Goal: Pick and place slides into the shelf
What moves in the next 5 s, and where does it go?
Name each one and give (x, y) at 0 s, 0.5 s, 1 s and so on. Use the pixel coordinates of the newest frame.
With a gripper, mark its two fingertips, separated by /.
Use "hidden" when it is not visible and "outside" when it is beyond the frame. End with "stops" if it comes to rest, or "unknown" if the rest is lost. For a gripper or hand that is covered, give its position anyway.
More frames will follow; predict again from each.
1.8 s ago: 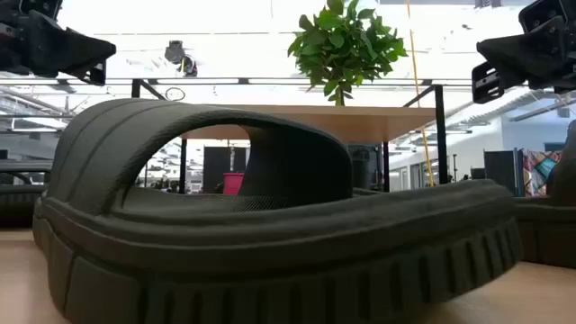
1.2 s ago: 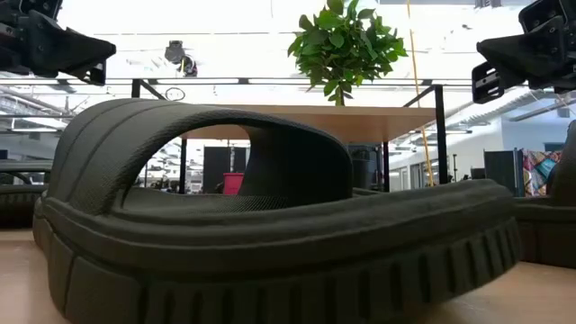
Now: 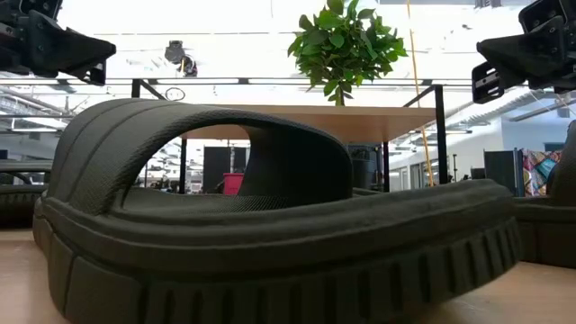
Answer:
robot's left gripper: (113, 49)/(110, 47) (113, 49)/(110, 48) (113, 49)/(110, 48) (113, 49)/(110, 48) (113, 49)/(110, 48) (113, 48)/(110, 47) (114, 26)/(111, 24) (113, 3)/(110, 0) outside (111, 78)/(111, 75) (44, 128)/(43, 124)

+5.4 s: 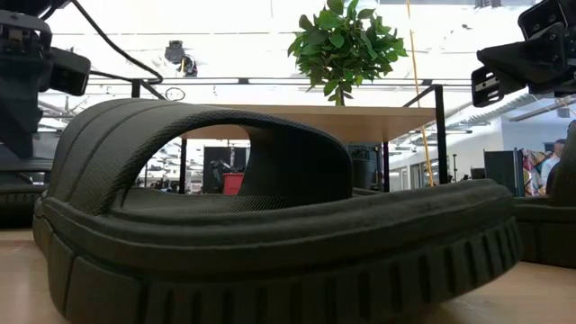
black slide sandal: (23, 193) (23, 193) (23, 193) (23, 191) (25, 164) (78, 61) hidden (205, 7) (230, 35) (224, 64) (208, 84)
robot's left gripper: (30, 159)/(34, 136) (28, 177)/(36, 154) (35, 186)/(34, 158) (16, 203)/(2, 185) outside (83, 48)/(82, 48) outside outside (242, 38)/(242, 37) (227, 55)/(227, 55) (200, 84)/(200, 84)
robot's right gripper: (482, 61)/(482, 61) (481, 63)/(481, 63) (479, 74)/(479, 74) (479, 72)/(479, 72) (479, 72)/(479, 72) (478, 72)/(478, 72) (478, 72)/(478, 72) (463, 61)/(463, 61) (463, 56)/(463, 56) (464, 62)/(464, 62) (464, 62)/(464, 62)

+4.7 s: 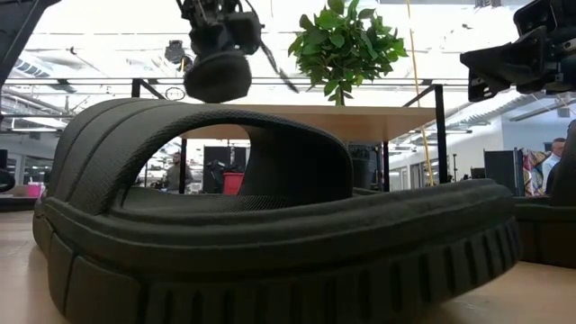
black slide sandal: (218, 75) (202, 90) (205, 89) (210, 92) (213, 94) (212, 96) (208, 95) stops
robot's left gripper: (215, 70)/(215, 70) (200, 83)/(200, 83) (207, 87)/(207, 87) (220, 107)/(216, 100) (224, 114)/(213, 94) (221, 111)/(209, 83) (223, 100)/(212, 63) (221, 111)/(210, 81) (222, 113)/(208, 78) (222, 109)/(209, 72) (230, 95)/(217, 60)

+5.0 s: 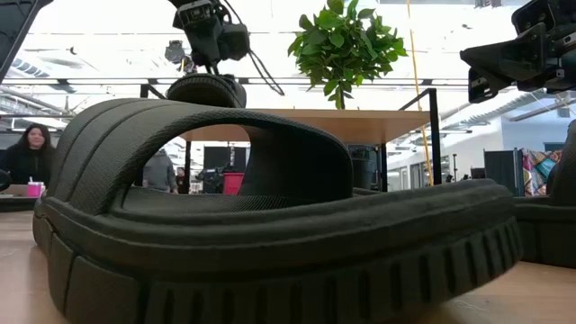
robot's left gripper: (230, 95)/(217, 60) (221, 46)/(204, 21) outside outside (148, 13)/(148, 12) (161, 53)/(161, 53) (161, 54)/(161, 54) (161, 54)/(161, 54) (161, 54)/(161, 54) (162, 56)/(161, 56) (163, 64)/(161, 63)
robot's right gripper: (464, 58)/(464, 58) (464, 58)/(464, 58) (464, 58)/(464, 58) (464, 59)/(464, 59) (464, 60)/(464, 60) (467, 23)/(467, 23) (459, 11)/(459, 11) outside outside outside outside

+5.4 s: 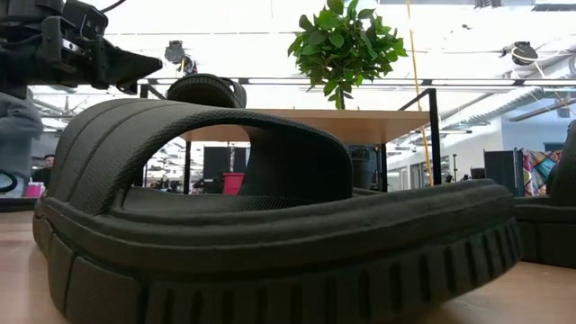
black slide sandal: (560, 212) (560, 212) (560, 212) (560, 212) (560, 212) (560, 212) (560, 212) (560, 212) (555, 209) (550, 207) (547, 205)
robot's left gripper: (163, 65)/(161, 64) (162, 70)/(161, 69) (162, 70)/(161, 69) (162, 79)/(160, 78) (161, 84)/(159, 83) stops
robot's right gripper: outside outside outside outside (568, 81)/(561, 86) (560, 98)/(532, 119) outside/(556, 164) outside (574, 121)/(574, 122) outside outside

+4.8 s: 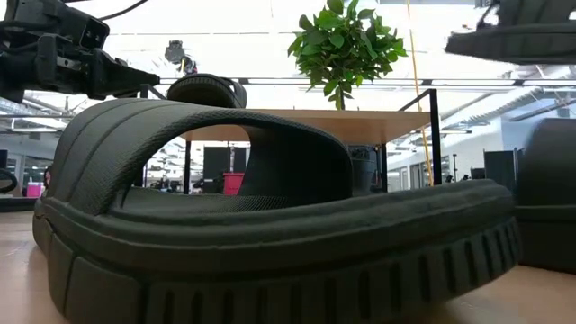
black slide sandal: (536, 32) (491, 23) (432, 29) (401, 76) (394, 89) (369, 46) (330, 17) (333, 9) (347, 5) (355, 1) (342, 2)
robot's left gripper: (158, 88)/(157, 87) (159, 87)/(157, 87) (158, 88)/(157, 87) (158, 88)/(156, 88) (158, 88)/(156, 88) (144, 65)/(141, 64) outside outside outside outside outside
robot's right gripper: outside outside outside (384, 53)/(384, 53) (377, 68)/(377, 68) (373, 17)/(373, 17) outside outside outside outside outside

